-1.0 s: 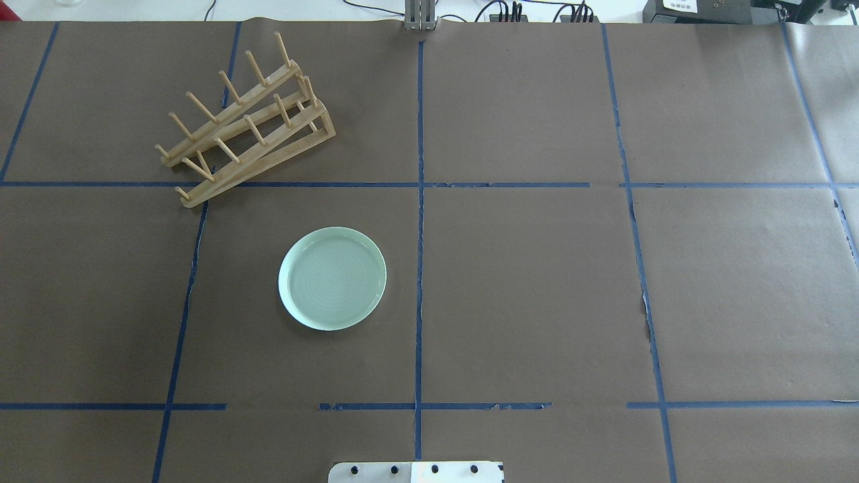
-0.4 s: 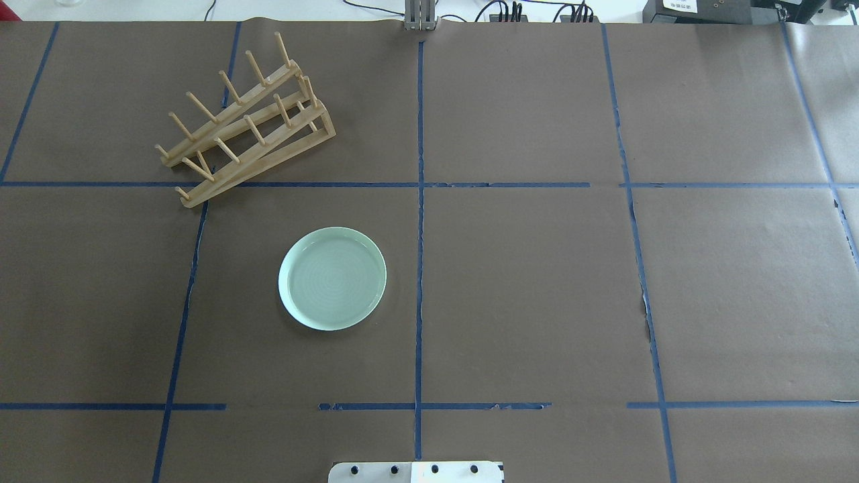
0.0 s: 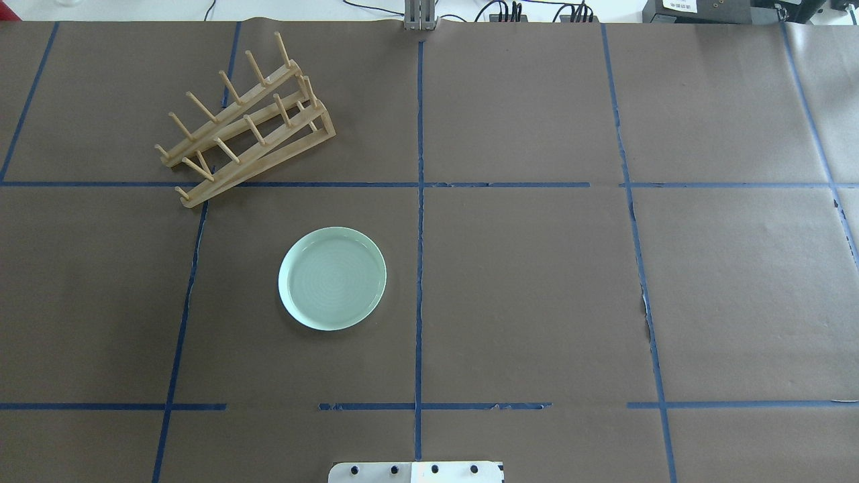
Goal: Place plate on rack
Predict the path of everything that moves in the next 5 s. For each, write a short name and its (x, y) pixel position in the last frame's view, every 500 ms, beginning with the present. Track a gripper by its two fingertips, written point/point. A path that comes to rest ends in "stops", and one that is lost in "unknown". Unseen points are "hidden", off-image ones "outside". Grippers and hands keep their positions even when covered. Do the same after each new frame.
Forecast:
pale green plate: (333, 278) (333, 278) (333, 278) (333, 278) (333, 278) (333, 278) (338, 253) (348, 209) (357, 166) (342, 122) (308, 79)
robot's left gripper: outside (37, 158)/(88, 158) (221, 195)/(275, 191) (320, 228)/(372, 217) (345, 253)/(393, 243) (353, 266)/(393, 258) (372, 267)/(382, 266) (394, 255)/(395, 254) (408, 160)/(409, 159) (359, 18)/(360, 17) outside

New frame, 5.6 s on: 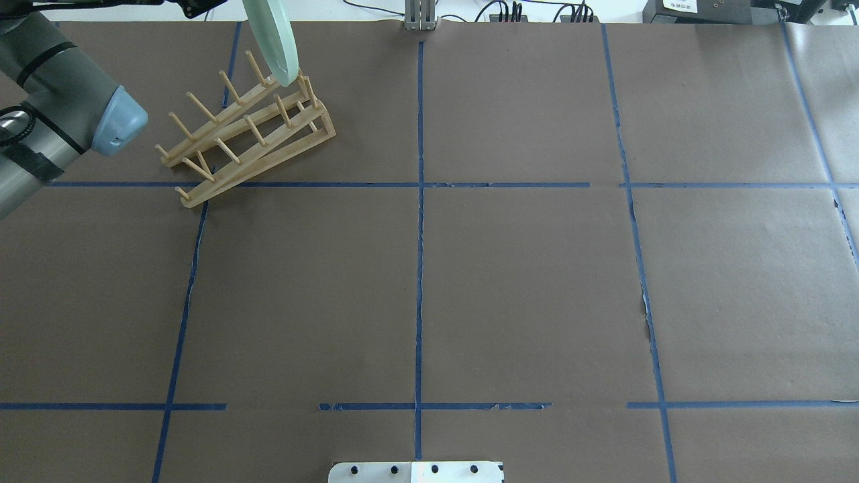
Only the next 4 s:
pale green plate: (270, 30) (271, 38) (272, 47) (274, 55) (280, 61) stops
robot's left gripper: outside outside outside (273, 16)/(273, 15) (277, 27)/(278, 24) (259, 55)/(283, 20) (177, 86)/(222, 68) (15, 80)/(71, 90) outside

